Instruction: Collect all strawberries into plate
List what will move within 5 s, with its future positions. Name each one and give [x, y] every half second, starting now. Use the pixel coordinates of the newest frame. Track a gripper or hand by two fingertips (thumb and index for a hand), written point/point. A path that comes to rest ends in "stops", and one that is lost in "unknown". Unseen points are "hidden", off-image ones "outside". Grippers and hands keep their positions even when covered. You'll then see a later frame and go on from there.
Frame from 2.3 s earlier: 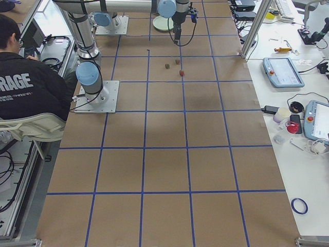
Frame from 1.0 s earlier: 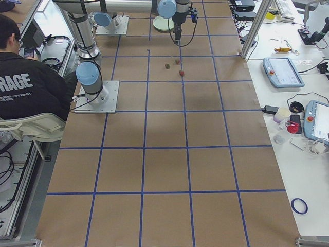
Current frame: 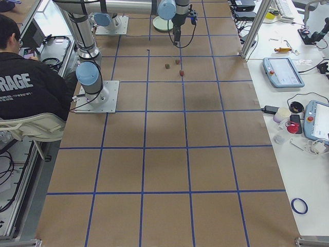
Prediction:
bright red strawberry: [181, 73] [181, 73] [181, 73] [181, 73] [181, 73] [181, 73] [183, 72] [185, 70] [187, 68] [184, 56] [181, 45]
person's right hand: [29, 58]/[32, 56] [29, 58]/[32, 56] [29, 58]/[32, 55] [29, 57]/[32, 55] [28, 57]/[32, 55] [28, 57]/[32, 55] [29, 55]/[34, 53] [31, 52]/[35, 49] [33, 49]/[36, 46] [31, 46]/[36, 43] [30, 43]/[36, 41]
robot's right gripper: [174, 35]/[175, 45] [175, 38]/[176, 48] [181, 46]/[181, 56] [182, 55]/[180, 64] [181, 62]/[179, 70] [182, 66]/[179, 74] [182, 69]/[180, 77] [182, 72]/[181, 75] [187, 67]/[186, 70] [189, 51]/[188, 54] [180, 43]/[180, 47]

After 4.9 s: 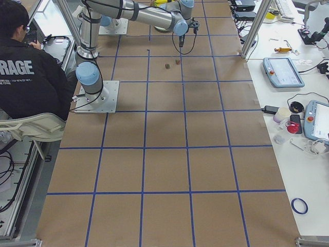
bright red strawberry: [181, 45] [176, 47] [172, 49] [169, 51] stops
robot's right gripper: [181, 44]/[180, 47] [174, 45]/[175, 48] [171, 48]/[171, 51] [169, 47]/[170, 52] [172, 39]/[173, 48] [179, 47]/[182, 55] [179, 53]/[182, 61] [177, 56]/[181, 64] [176, 60]/[179, 65] stops

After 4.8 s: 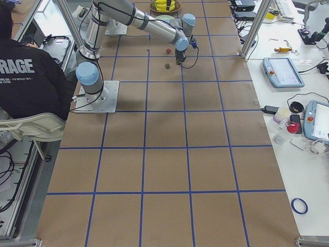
dark red strawberry: [177, 61] [179, 61] [179, 54] [180, 47] [177, 46] [174, 46] [171, 45] stops
person's right hand: [27, 44]/[33, 42] [26, 45]/[32, 42] [25, 46]/[31, 44] [25, 47]/[30, 45] [30, 52]/[35, 49] [35, 56]/[40, 53] [40, 61]/[46, 57] [36, 65]/[42, 61] [32, 70]/[38, 65] stops
robot's left gripper: [168, 3]/[168, 10] [167, 4]/[167, 11] [167, 3]/[167, 10] outside/[168, 5] outside outside outside outside/[170, 0] outside/[170, 1] stops
robot's right gripper: [177, 60]/[179, 65] [179, 61]/[180, 64] [184, 52]/[185, 55] [180, 47]/[181, 49] [174, 43]/[176, 45] [171, 41]/[173, 44] [171, 43]/[172, 46] [171, 36]/[174, 43] [174, 37]/[178, 44] [173, 50]/[177, 57] [167, 58]/[171, 65]

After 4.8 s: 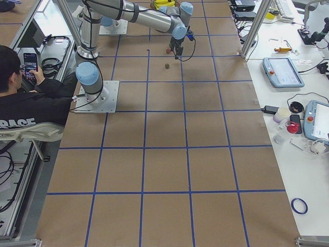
greenish dark strawberry: [167, 66] [167, 66] [167, 66] [168, 65] [169, 64] [178, 55] [180, 48] [178, 42] [177, 44] [176, 47] [175, 49]
robot's right gripper: [169, 56]/[173, 63] [166, 60]/[170, 67] [164, 62]/[167, 68] [164, 63]/[167, 68] [167, 64]/[168, 67] [177, 55]/[179, 58] [180, 44]/[182, 47] [177, 39]/[178, 42] [175, 44]/[176, 47] [173, 47]/[175, 50] [173, 45]/[175, 50]

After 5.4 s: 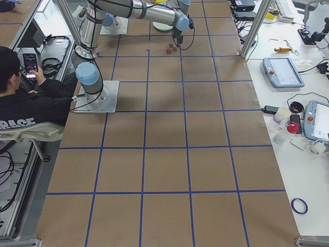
robot's left gripper: outside/[169, 2] outside/[172, 4] [169, 3]/[172, 9] [169, 13]/[174, 20] [170, 25]/[176, 31] [172, 33]/[176, 38] [171, 39]/[175, 44] [169, 41]/[172, 46] [168, 42]/[172, 47] [170, 43]/[171, 45] [172, 30]/[173, 32]
robot's right gripper: [174, 38]/[178, 46] [177, 35]/[179, 44] [180, 38]/[181, 47] [181, 41]/[182, 51] [180, 41]/[180, 50] [179, 42]/[180, 51] [179, 43]/[179, 52] [178, 43]/[179, 52] [177, 45]/[178, 54] stops

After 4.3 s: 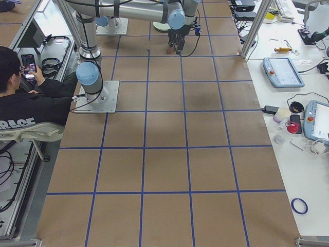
robot's left gripper: [169, 43]/[171, 46] [171, 38]/[173, 40] [171, 21]/[172, 24] [166, 16]/[167, 19] [164, 16]/[165, 20] [170, 12]/[171, 20] [174, 19]/[178, 26] [176, 32]/[181, 38] [176, 40]/[180, 45] [174, 43]/[178, 49] [173, 46]/[176, 50]

